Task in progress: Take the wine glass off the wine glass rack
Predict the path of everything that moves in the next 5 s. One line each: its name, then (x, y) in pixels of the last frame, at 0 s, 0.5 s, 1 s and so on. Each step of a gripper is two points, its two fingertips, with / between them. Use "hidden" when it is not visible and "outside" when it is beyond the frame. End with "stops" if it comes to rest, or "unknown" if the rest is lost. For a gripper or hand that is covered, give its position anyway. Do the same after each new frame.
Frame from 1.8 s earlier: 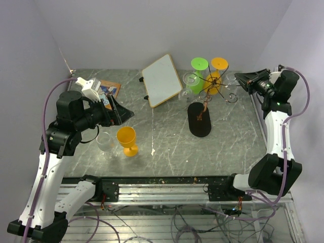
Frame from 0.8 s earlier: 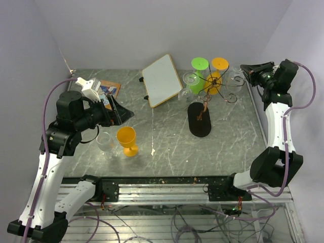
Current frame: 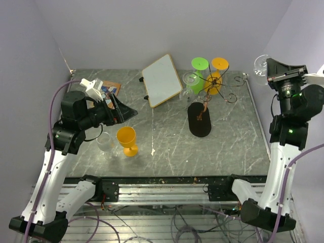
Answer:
clear textured goblet: (262, 70) (210, 72) (173, 86) (164, 93) (164, 94) (167, 96) (164, 105) (163, 124) (153, 140) (150, 146) (149, 146)
robot's left gripper: (125, 114)/(136, 111) (136, 108)/(141, 105) (152, 102)/(149, 102) (155, 101)/(148, 103) (159, 100)/(155, 101) (159, 102)/(159, 103) (158, 109)/(158, 109) (167, 127)/(167, 126) (159, 142)/(160, 142) (155, 146)/(156, 146) (153, 146)/(156, 147)
robot's right gripper: (269, 59)/(269, 60) (222, 59)/(222, 60) (187, 71)/(186, 72) (178, 76)/(177, 77) (181, 77)/(180, 78) (191, 77)/(185, 80) (207, 78)/(205, 83) (243, 78)/(244, 84) (243, 80)/(246, 87) (242, 80)/(245, 87) (234, 80)/(238, 87)

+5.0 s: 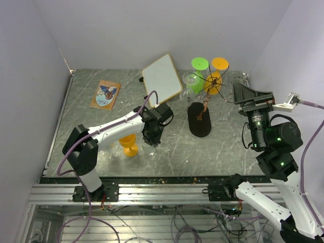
robot's left gripper: (153, 146)/(155, 147) (152, 138)/(161, 140) (150, 123)/(163, 127) (143, 120)/(157, 124) (140, 119)/(155, 124) stops
robot's right gripper: (234, 80)/(239, 87) (227, 81)/(234, 88) (211, 72)/(222, 79) (198, 73)/(211, 79) (198, 71)/(208, 77) (194, 75)/(200, 79) (192, 77)/(196, 79) (193, 76)/(194, 78) (194, 75)/(195, 76) (193, 75)/(194, 75) (192, 72)/(192, 72)

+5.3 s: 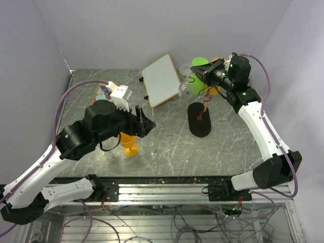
clear long-stemmed wine glass: (186, 83) (191, 82) (193, 88) (183, 94) (175, 96) (172, 99) (172, 102) (172, 106) (168, 108) (144, 101) (127, 105)
robot's left gripper: (140, 119)/(155, 124) (140, 119)/(155, 124) (140, 119)/(155, 123) (141, 121)/(155, 123) (145, 116)/(153, 117) (153, 112)/(157, 112) (159, 113)/(158, 116) (161, 113)/(160, 114) (160, 117)/(159, 118) (142, 105)/(143, 105) (134, 106)/(136, 106)
robot's right gripper: (192, 68)/(192, 69) (198, 66)/(198, 67) (206, 71)/(206, 72) (192, 78)/(192, 78) (195, 73)/(195, 74) (194, 80)/(193, 81) (197, 82)/(196, 82) (200, 82)/(199, 83) (206, 73)/(191, 86) (217, 67)/(211, 81) (245, 71)/(244, 84)

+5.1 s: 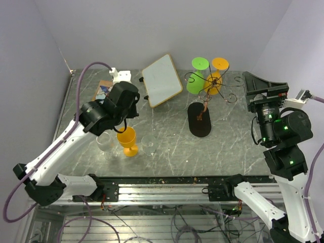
clear long-stemmed wine glass: (124, 107) (124, 113) (125, 117) stops
robot's left gripper: (133, 107)/(135, 107) (134, 112)/(135, 112) (135, 119)/(137, 119) (132, 122)/(135, 122) (126, 120)/(139, 121) (124, 110)/(142, 110) (130, 109)/(145, 110) stops
robot's right gripper: (246, 72)/(247, 84) (245, 72)/(247, 85) (243, 73)/(247, 85) (236, 71)/(243, 83) (218, 57)/(228, 69) (214, 52)/(222, 61) (208, 59)/(214, 66) (208, 60)/(212, 66) (205, 61)/(208, 66) (205, 62)/(206, 64) (206, 61)/(206, 62)

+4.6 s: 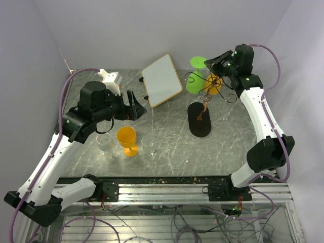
green plastic wine glass: (196, 77) (199, 76) (202, 75) (203, 73) (203, 72) (203, 71) (205, 70) (203, 73) (196, 78) (180, 77) (160, 82)
orange plastic wine glass: (215, 78) (217, 77) (219, 77) stops
robot's left gripper: (130, 109)/(145, 110) (130, 109)/(145, 110) (129, 110)/(145, 111) (129, 110)/(145, 111) (129, 110)/(145, 111) (129, 110)/(144, 111) (128, 110)/(144, 111) (128, 110)/(144, 111) (129, 110)/(144, 111) (127, 109)/(143, 110) (133, 108)/(142, 104)
robot's right gripper: (205, 62)/(206, 63) (206, 61)/(206, 62) (208, 60)/(209, 60) (214, 58)/(214, 58) (211, 59)/(211, 60) (210, 55)/(210, 55) (213, 55)/(213, 56) (214, 61)/(214, 62) (205, 63)/(205, 63) (188, 60)/(188, 61) (178, 64)/(178, 64)

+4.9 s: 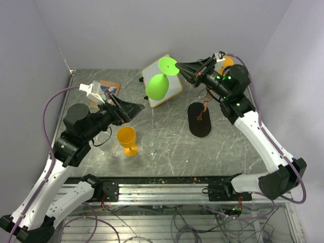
green plastic wine glass: (160, 81) (160, 86) (147, 88) (126, 87) (107, 89) (100, 108) (104, 119) (106, 126) stops
robot's left gripper: (133, 108)/(142, 105) (140, 99)/(141, 95) (143, 96)/(143, 96) (134, 93)/(134, 93) (110, 94)/(110, 94) (106, 107)/(106, 107) (111, 117)/(111, 117) (114, 123)/(114, 123) (109, 125)/(119, 125) (102, 112)/(119, 110) (101, 104)/(119, 102)
robot's right gripper: (176, 64)/(176, 65) (184, 67)/(183, 68) (183, 70)/(182, 71) (195, 67)/(190, 77) (214, 66)/(213, 75) (224, 66)/(224, 76) (224, 67)/(225, 76) (227, 67)/(228, 77) (228, 67)/(232, 77) (234, 58)/(241, 69) (240, 50)/(250, 61)

